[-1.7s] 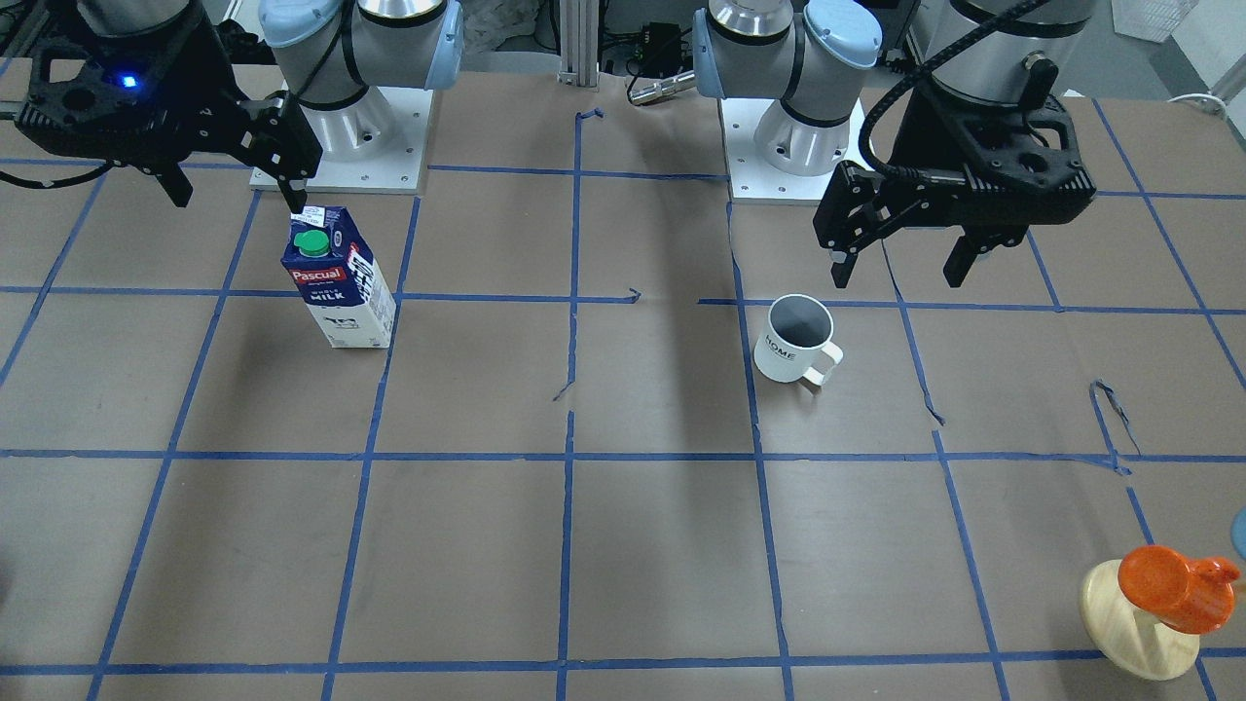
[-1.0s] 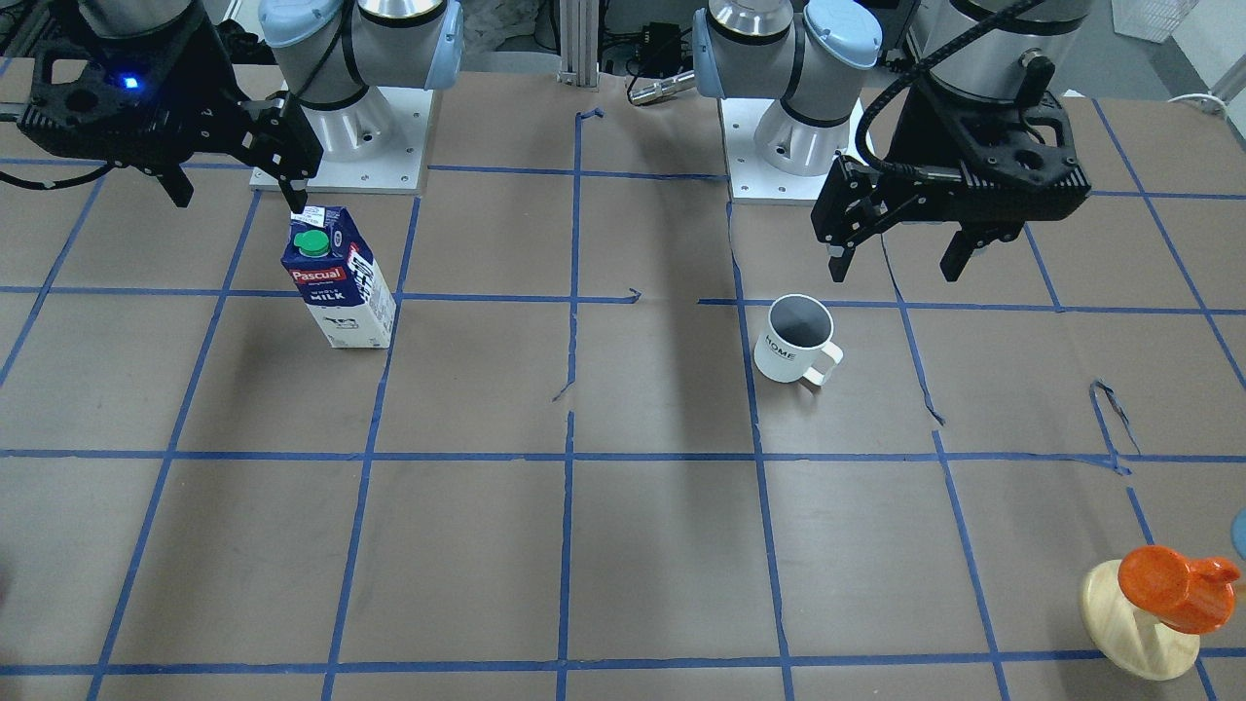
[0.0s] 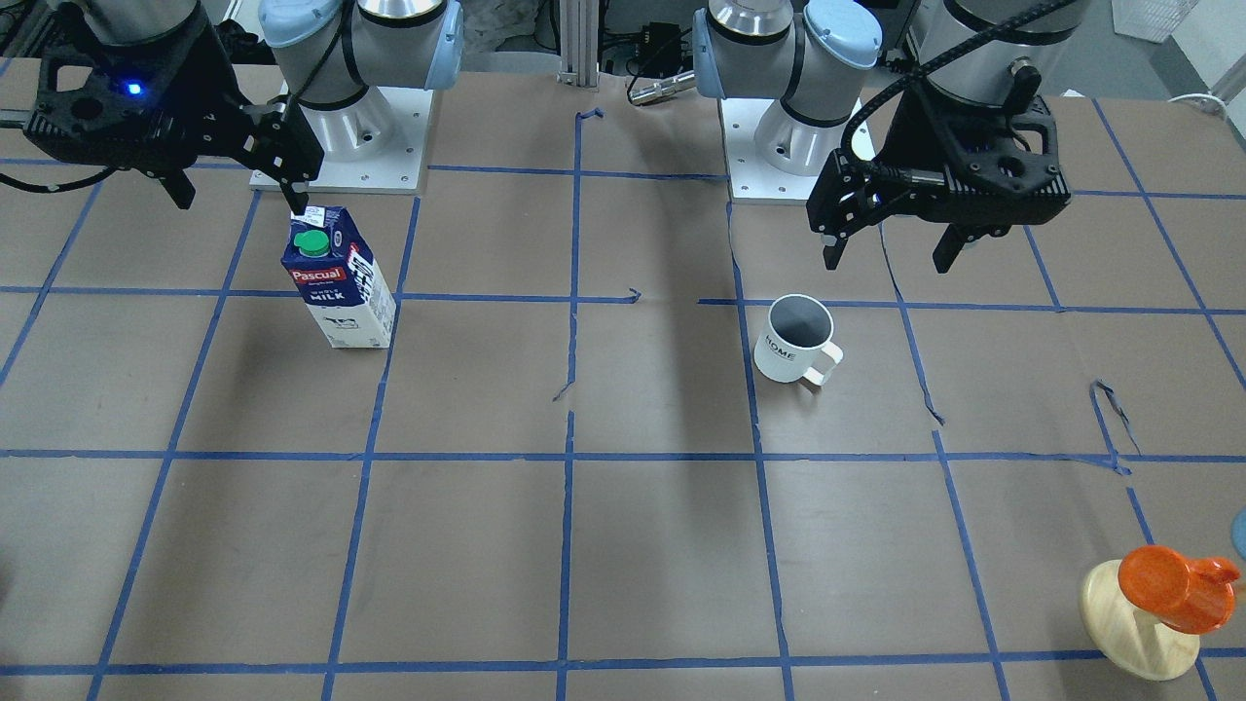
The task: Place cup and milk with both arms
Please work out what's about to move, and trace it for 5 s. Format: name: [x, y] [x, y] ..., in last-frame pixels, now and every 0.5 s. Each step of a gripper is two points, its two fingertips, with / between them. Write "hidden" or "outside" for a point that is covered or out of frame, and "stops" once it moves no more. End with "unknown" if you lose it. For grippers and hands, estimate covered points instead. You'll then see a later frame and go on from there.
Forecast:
white mug: [796, 341] [796, 341] [796, 341] [796, 341] [796, 341] [795, 341] [752, 354] [706, 367] [632, 375] [587, 381] [580, 383]
robot's left gripper: [935, 265]/[834, 263] [922, 268]/[824, 264] [895, 299]/[809, 290] [882, 317]/[809, 310] [865, 324]/[799, 318] [835, 335]/[809, 334] [818, 344]/[815, 344] [737, 357]/[734, 357] [641, 360]/[638, 361] [612, 374]/[609, 374] [620, 376]/[592, 379]
robot's right gripper: [298, 209]/[193, 202] [297, 209]/[192, 202] [297, 209]/[192, 202] [296, 209]/[191, 202] [296, 209]/[191, 202] [297, 209]/[191, 202] [296, 210]/[191, 203] [296, 211]/[191, 203] [304, 214]/[202, 207] [321, 220]/[225, 219] [334, 231]/[245, 233]

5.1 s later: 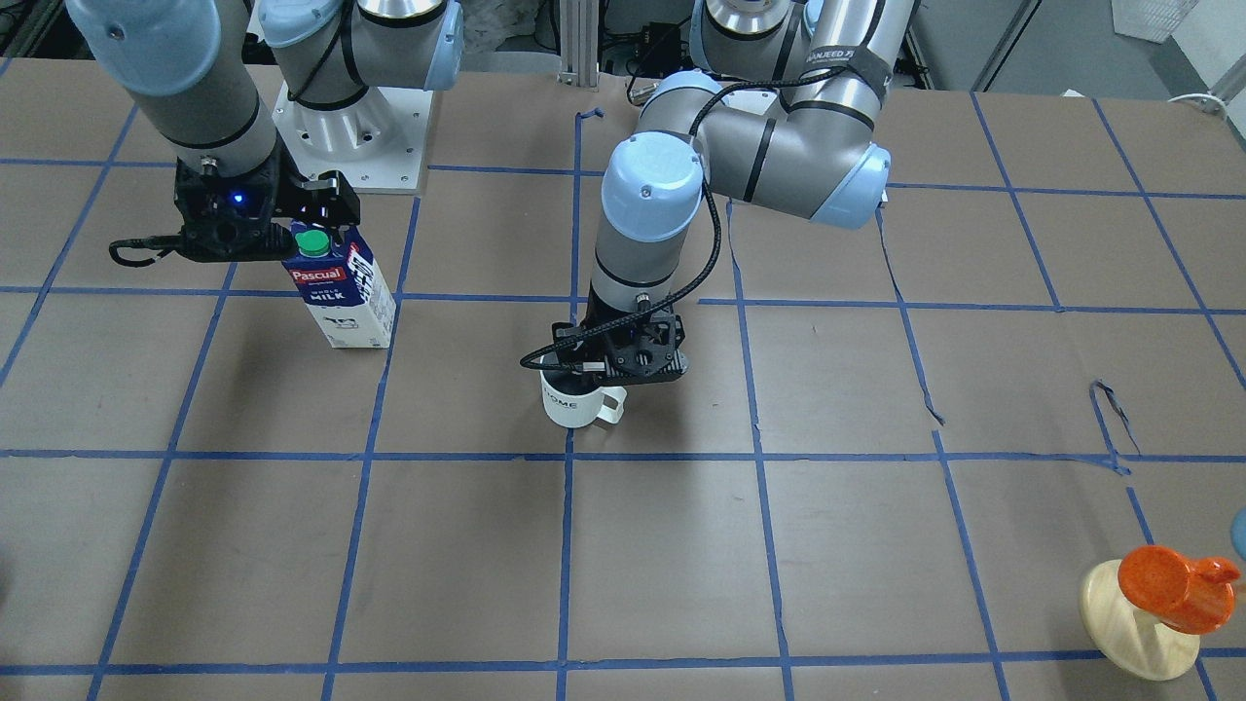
blue and white milk carton: [339, 278] [339, 278] [338, 281] [330, 313] [323, 346] [363, 363] [438, 368] [470, 367] [477, 362] [484, 356] [487, 354]
robot's left gripper: [632, 377]/[590, 381] [783, 363]/[706, 365] [896, 299]/[808, 299] [915, 294]/[825, 294] [919, 288]/[826, 288] [921, 287]/[827, 287] [925, 287]/[830, 287] stops
robot's right gripper: [336, 236]/[249, 238] [354, 243]/[275, 247] [360, 245]/[292, 250] [338, 256]/[306, 257] [313, 292]/[282, 293] [374, 337]/[344, 337] [456, 339]/[427, 338] [491, 326]/[462, 325] [506, 320]/[478, 319] [514, 319]/[453, 318] [483, 275]/[394, 271]

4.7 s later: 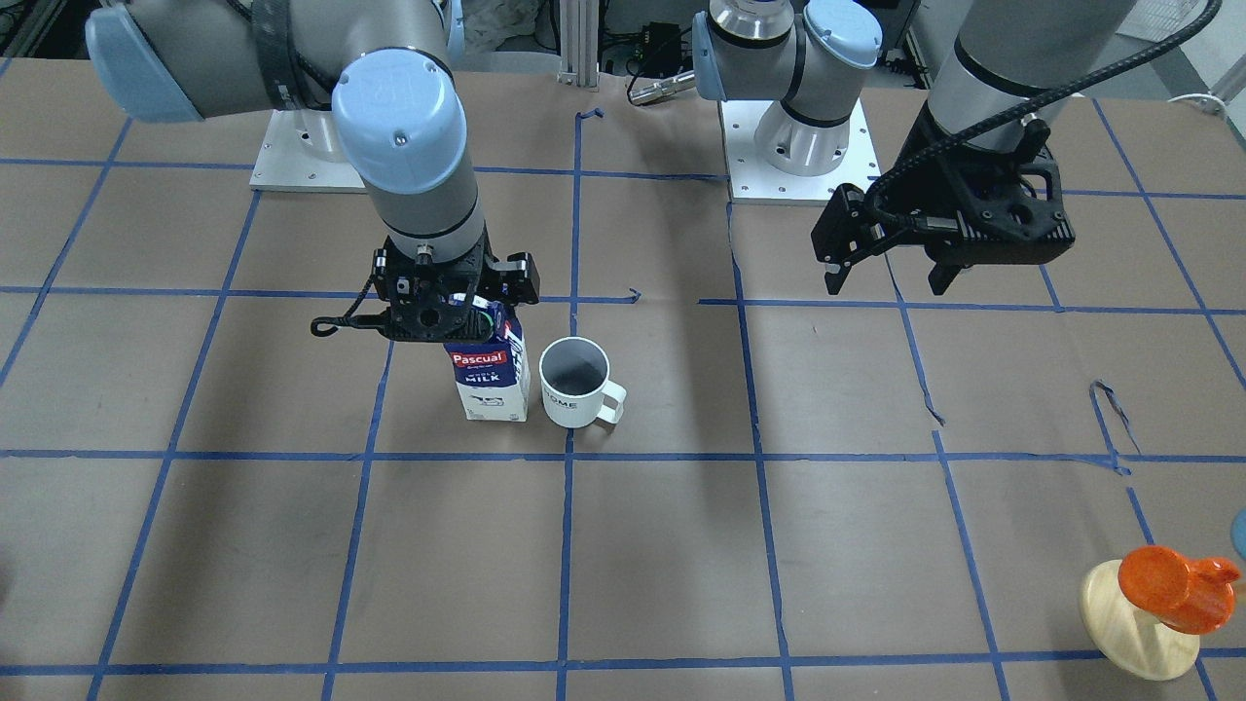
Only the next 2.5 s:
robot's right gripper: [508, 311]/[430, 309] [467, 237]/[372, 232] [421, 207]/[318, 204] [341, 227]/[232, 221] stops

